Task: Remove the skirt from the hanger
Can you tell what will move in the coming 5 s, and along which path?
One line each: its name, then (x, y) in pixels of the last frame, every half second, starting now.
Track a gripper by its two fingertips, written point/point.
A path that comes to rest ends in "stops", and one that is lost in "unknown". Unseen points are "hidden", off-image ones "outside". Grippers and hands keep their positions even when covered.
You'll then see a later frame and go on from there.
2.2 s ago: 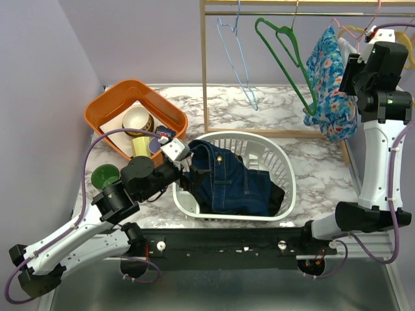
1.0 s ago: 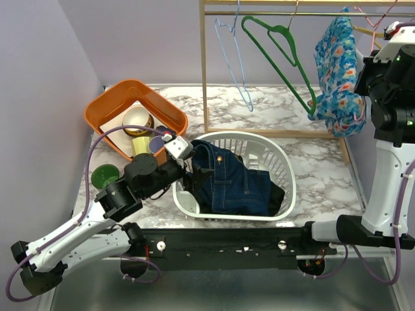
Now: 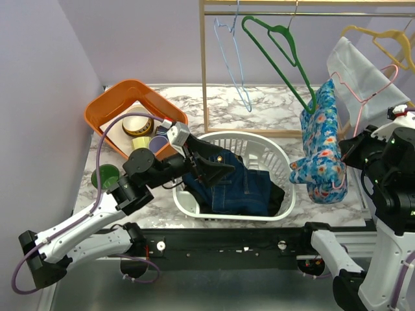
blue floral skirt: (321, 148) (320, 150) (316, 152) (313, 153) (316, 150) (316, 152) (291, 155) (247, 180) (254, 187) stops
pink wire hanger: (355, 122) (358, 132) (357, 137) (348, 137) (352, 133) (362, 123) (368, 111) (369, 108) (367, 107) (364, 106) (363, 106)
robot's left gripper: (223, 148)/(235, 167) (250, 167)/(261, 196) (277, 162)/(285, 194) (301, 173)/(306, 204) (305, 184)/(305, 184) (279, 180)/(279, 180) (239, 156)/(239, 156) (233, 147)/(233, 147) (240, 174)/(240, 174) (225, 177)/(232, 184) (226, 146)/(246, 165)
robot's right gripper: (344, 140)/(344, 140) (340, 150)/(340, 150) (338, 155)/(338, 155) (330, 157)/(330, 157) (334, 153)/(334, 153) (350, 139)/(350, 139) (356, 131)/(356, 131) (358, 131)/(358, 131) (356, 131)/(356, 131) (352, 131)/(352, 131) (352, 131)/(352, 131)

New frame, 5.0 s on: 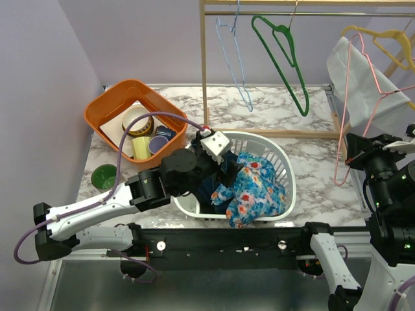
pink wire hanger: (363, 106) (362, 107) (354, 102) (338, 85) (336, 60) (328, 52) (332, 62) (325, 57) (326, 52) (328, 56) (324, 58)
white skirt: (366, 84) (366, 84) (366, 84) (366, 84) (366, 84) (366, 84) (366, 84) (366, 84) (366, 84) (361, 79) (358, 78)
robot's left gripper: (224, 146)/(244, 165) (258, 195)/(259, 196) (237, 184)/(238, 185) (234, 162)/(252, 179) (222, 155)/(237, 178) (207, 157)/(222, 182) (207, 156)/(222, 181) (206, 156)/(221, 181) stops
robot's right gripper: (352, 131)/(352, 131) (351, 132)/(351, 132) (341, 128)/(341, 128) (332, 108)/(332, 108) (334, 80)/(334, 80) (323, 70)/(323, 70) (328, 76)/(349, 78) (399, 64)/outside outside (396, 81)/outside (382, 80)/(410, 83)

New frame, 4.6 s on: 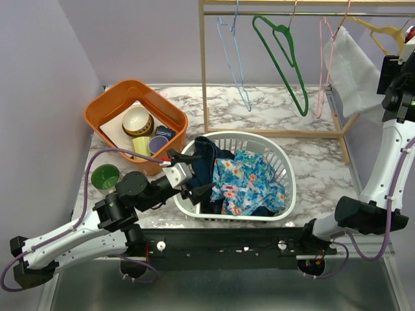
white skirt: (359, 78) (357, 78) (368, 89) (364, 86) (361, 83) (364, 81) (365, 73) (360, 75) (356, 94) (346, 125) (331, 146)
yellow plastic hanger: (381, 52) (381, 54) (389, 63) (386, 61) (385, 61) (390, 61) (393, 53) (392, 56) (387, 80) (378, 114) (368, 137)
robot's left gripper: (202, 158)/(217, 183) (203, 158)/(219, 183) (204, 159)/(219, 184) (207, 159)/(222, 184) (208, 160)/(222, 184) (208, 160)/(222, 185) (207, 160)/(222, 185) (207, 155)/(223, 179) (216, 136)/(235, 159) (239, 134)/(254, 160) (273, 154)/(280, 187)
robot's right gripper: (392, 82)/outside (382, 81)/(408, 83) (393, 68)/outside (386, 78)/(410, 81) (383, 79)/(396, 80) (386, 78)/(389, 78) (392, 66)/(392, 66) (392, 71)/(392, 71) (388, 89)/(388, 89) (374, 128)/(374, 128) (363, 154)/(363, 154)

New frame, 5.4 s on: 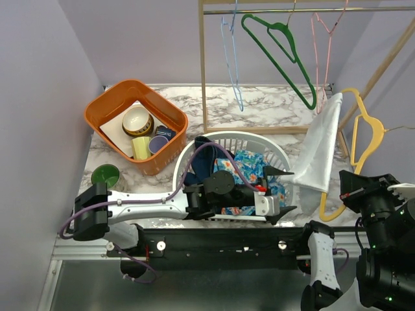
white skirt: (316, 151) (318, 152) (310, 154) (315, 162) (312, 172) (256, 173) (245, 169) (253, 173) (255, 180) stops
yellow plastic hanger: (354, 148) (351, 151) (348, 154) (358, 156) (384, 151) (390, 152) (393, 152) (392, 147) (385, 136) (369, 123) (360, 115)
robot's left gripper: (293, 174)/(297, 206) (302, 175)/(310, 205) (306, 175)/(311, 187) (292, 179)/(292, 179) (272, 174)/(272, 174) (235, 139)/(235, 139) (248, 131)/(248, 131) (244, 158)/(244, 158) (223, 173)/(231, 179) (212, 150)/(235, 165) (238, 171)/(248, 182)
robot's right gripper: (346, 168)/(346, 168) (343, 172)/(343, 172) (338, 175)/(338, 175) (348, 177)/(348, 177) (376, 170)/(376, 170) (380, 168)/(380, 168) (383, 166)/(383, 166) (384, 164)/(384, 164) (377, 160)/(377, 160) (361, 144)/(361, 144) (353, 139)/(353, 139)

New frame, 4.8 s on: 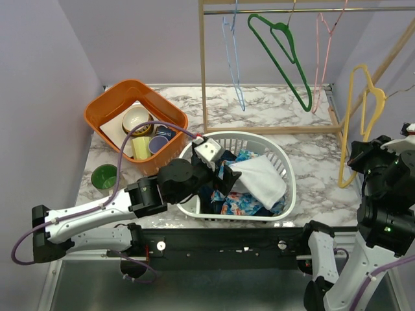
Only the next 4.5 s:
yellow plastic hanger: (363, 121) (355, 106) (353, 85) (358, 65) (361, 55) (364, 56) stops
robot's left gripper: (221, 155)/(241, 173) (234, 177)/(239, 180) (230, 170)/(245, 178) (216, 152)/(232, 173) (197, 152)/(214, 174) (196, 151)/(214, 173) (195, 150)/(213, 172) (193, 145)/(213, 165) (191, 132)/(211, 148) (191, 140)/(211, 154)
robot's right gripper: (358, 141)/(358, 141) (355, 125)/(355, 125) (357, 103)/(357, 103) (362, 83)/(362, 83) (365, 71)/(365, 71) (364, 71)/(365, 71) (363, 87)/(390, 97) (342, 108)/(367, 120) (297, 150)/(317, 151) (291, 162)/(309, 158)

